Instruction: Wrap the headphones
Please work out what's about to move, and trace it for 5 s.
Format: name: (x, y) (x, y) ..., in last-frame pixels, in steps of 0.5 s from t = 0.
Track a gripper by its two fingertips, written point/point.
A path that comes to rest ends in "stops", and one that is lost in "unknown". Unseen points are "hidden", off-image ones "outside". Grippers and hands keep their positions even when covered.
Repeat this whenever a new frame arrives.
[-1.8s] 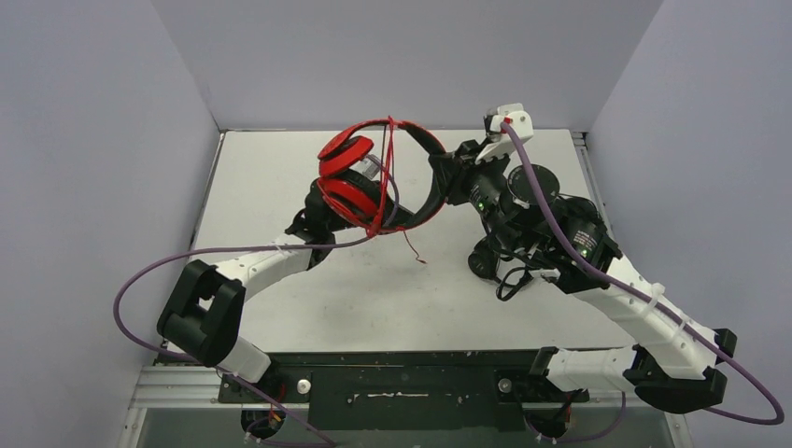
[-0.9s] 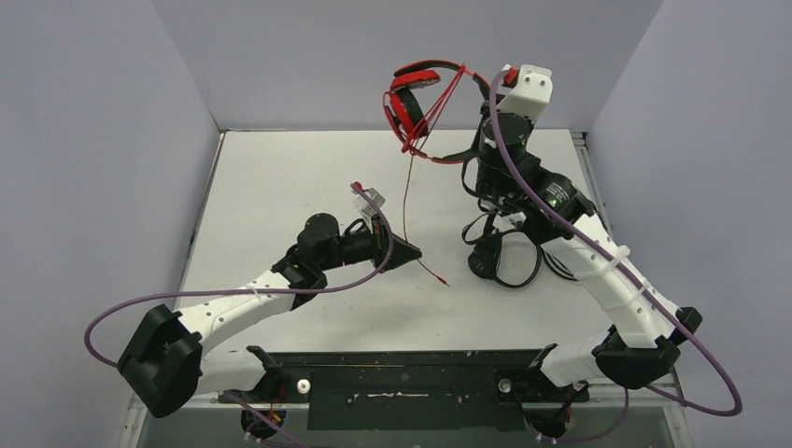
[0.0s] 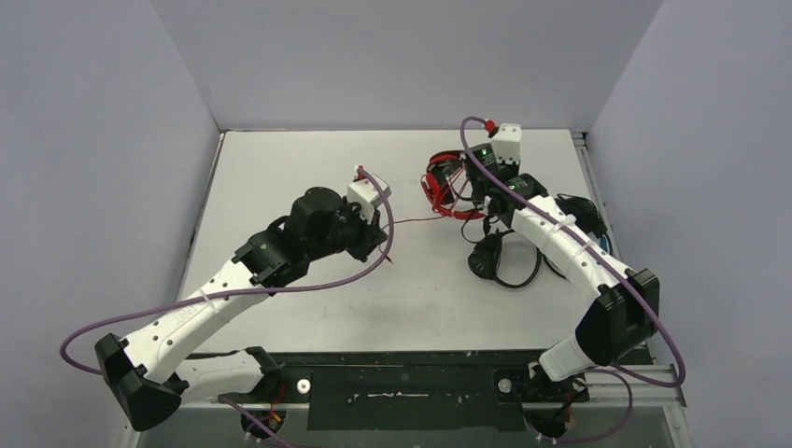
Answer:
red headphones with cable: (457, 186) (421, 242) (399, 260) (394, 259) (395, 255) (395, 245) (396, 239) (402, 229) (401, 213) (397, 208) (396, 205)
robot's left gripper: (387, 235)/(387, 235) (380, 212)/(380, 212) (387, 209)/(387, 209) (386, 213)/(386, 213) (381, 204)/(382, 205) (377, 209)/(380, 211) (355, 220)/(365, 226) (346, 223)/(365, 237) (347, 213)/(367, 234) (368, 193)/(384, 225) (379, 179)/(393, 209)
robot's right gripper: (501, 185)/(504, 185) (456, 227)/(459, 227) (426, 244)/(428, 243) (424, 240)/(426, 238) (425, 228)/(427, 227) (425, 218)/(428, 216) (427, 212)/(429, 210) (434, 204)/(437, 203) (436, 192)/(438, 191) (429, 186)/(431, 185) (428, 187)/(430, 186)

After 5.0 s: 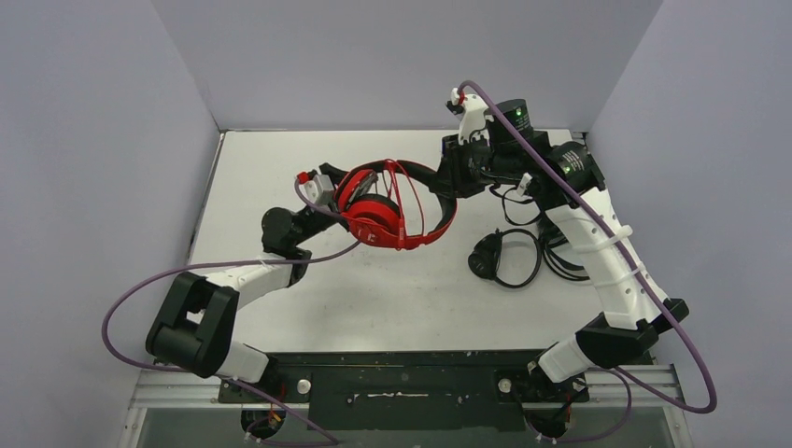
red headphones with cable: (396, 204) (396, 202) (395, 199) (402, 193) (414, 191) (427, 193) (429, 197) (424, 205) (417, 215) (418, 212) (424, 201)
robot's left gripper: (380, 179)/(394, 208) (387, 179)/(394, 196) (393, 182)/(394, 183) (394, 184)/(394, 185) (395, 191)/(395, 191) (411, 203)/(411, 203) (411, 209)/(411, 209) (411, 226)/(411, 226) (411, 234)/(411, 234) (407, 239)/(408, 239) (403, 256)/(404, 255)
robot's right gripper: (428, 187)/(430, 186) (428, 186)/(430, 185) (428, 185)/(430, 184) (434, 177)/(436, 176) (449, 175)/(451, 175) (467, 187)/(470, 188) (467, 194)/(469, 194) (455, 209)/(458, 210) (452, 223)/(454, 225) (447, 223)/(450, 223) (455, 210)/(457, 211)

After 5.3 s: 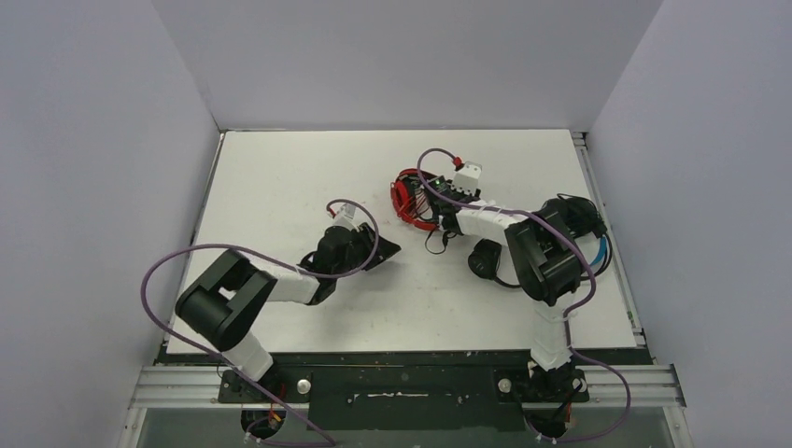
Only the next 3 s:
robot's left gripper: (394, 251)/(399, 248) (352, 242)/(369, 238) (313, 219)/(346, 216) (290, 232)/(326, 231) (259, 250)/(293, 243) (263, 245)/(296, 241) (263, 235)/(297, 231)
robot's right gripper: (455, 207)/(464, 210) (450, 180)/(479, 191) (481, 189)/(520, 198) (507, 225)/(546, 233) (527, 233)/(563, 243) (528, 234)/(563, 244) (526, 226)/(561, 235)

